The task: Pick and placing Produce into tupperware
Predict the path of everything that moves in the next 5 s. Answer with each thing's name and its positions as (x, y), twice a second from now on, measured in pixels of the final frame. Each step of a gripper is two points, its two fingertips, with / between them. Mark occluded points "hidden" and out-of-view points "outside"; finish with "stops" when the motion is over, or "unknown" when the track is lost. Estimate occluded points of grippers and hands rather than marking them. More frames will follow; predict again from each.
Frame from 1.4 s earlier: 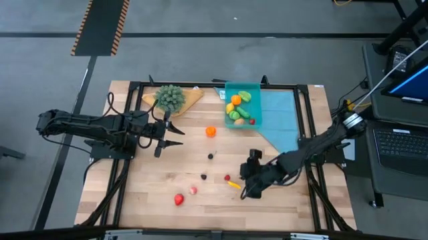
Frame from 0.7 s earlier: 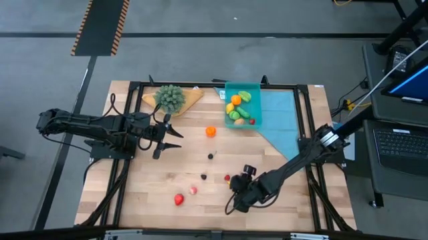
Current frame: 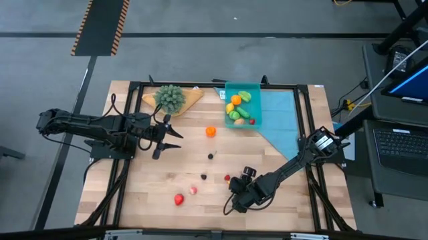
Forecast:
yellow chili pepper: (235, 185) (234, 176) (233, 167) (234, 158) (238, 155) (242, 153) (243, 147) (244, 133) (253, 115) (254, 109) (254, 102)
robot's right gripper: (235, 191)/(238, 183) (235, 189)/(236, 186) (234, 182)/(234, 181) (237, 159)/(237, 159) (239, 157)/(239, 157) (244, 154)/(244, 154) (243, 148)/(243, 148) (242, 136)/(242, 136) (254, 117)/(254, 117) (254, 112)/(254, 112) (254, 105)/(254, 105)

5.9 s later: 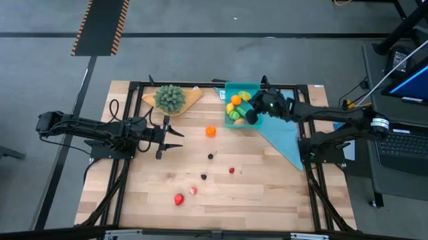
robot's right gripper: (248, 101)/(248, 101) (252, 106)/(252, 106) (252, 107)/(252, 107) (250, 107)/(250, 107) (248, 108)/(248, 108) (247, 108)/(248, 106) (247, 110)/(249, 103) (242, 103)/(246, 95) (230, 106)/(232, 98) (229, 115)/(231, 106) (234, 127)/(235, 118)

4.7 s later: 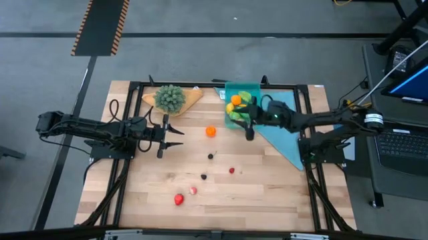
robot's left gripper: (185, 135)/(184, 143) (185, 135)/(184, 143) (185, 135)/(184, 143) (185, 134)/(184, 144) (185, 130)/(184, 145) (188, 129)/(187, 143) (186, 132)/(186, 145) (186, 133)/(187, 145) (195, 130)/(197, 142) (201, 131)/(202, 142) (201, 128)/(203, 140)
robot's right gripper: (231, 121)/(233, 112) (234, 127)/(235, 118) stops

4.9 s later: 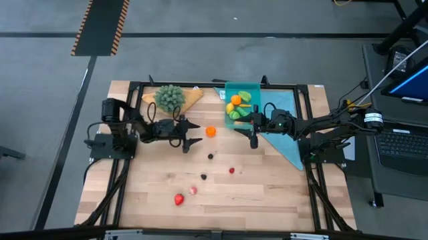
robot's left gripper: (201, 128)/(202, 139) (203, 128)/(205, 139) (204, 128)/(206, 139) (211, 127)/(213, 138) (212, 127)/(214, 138) (214, 126)/(217, 137) (213, 127)/(216, 138) (214, 127)/(217, 137) (214, 127)/(216, 136) (217, 128)/(218, 136) (219, 125)/(220, 134)

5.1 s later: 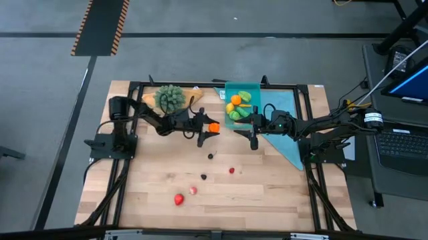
robot's right gripper: (234, 131)/(235, 122) (234, 131)/(235, 122) (234, 130)/(235, 122) (234, 128)/(235, 124) (229, 129)/(230, 125) (217, 129)/(218, 125) (215, 130)/(217, 125) (215, 131)/(216, 126) stops

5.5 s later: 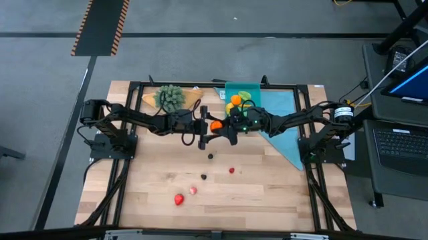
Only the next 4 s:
orange tangerine: (216, 127) (216, 126) (217, 125) (221, 121) (227, 110) (235, 109) (243, 108) (249, 106) (248, 102)
robot's left gripper: (222, 121)/(222, 134) (222, 121)/(222, 134) (215, 120)/(214, 134) (208, 117)/(207, 131) (195, 117)/(195, 131) (186, 118)/(186, 132) stops
robot's right gripper: (212, 132)/(213, 127) (212, 133)/(213, 128) (212, 133)/(213, 128) (216, 122)/(216, 118) (222, 115)/(223, 110) (235, 110)/(237, 104) (243, 108)/(246, 102) (246, 112)/(249, 106) (247, 106)/(250, 100)

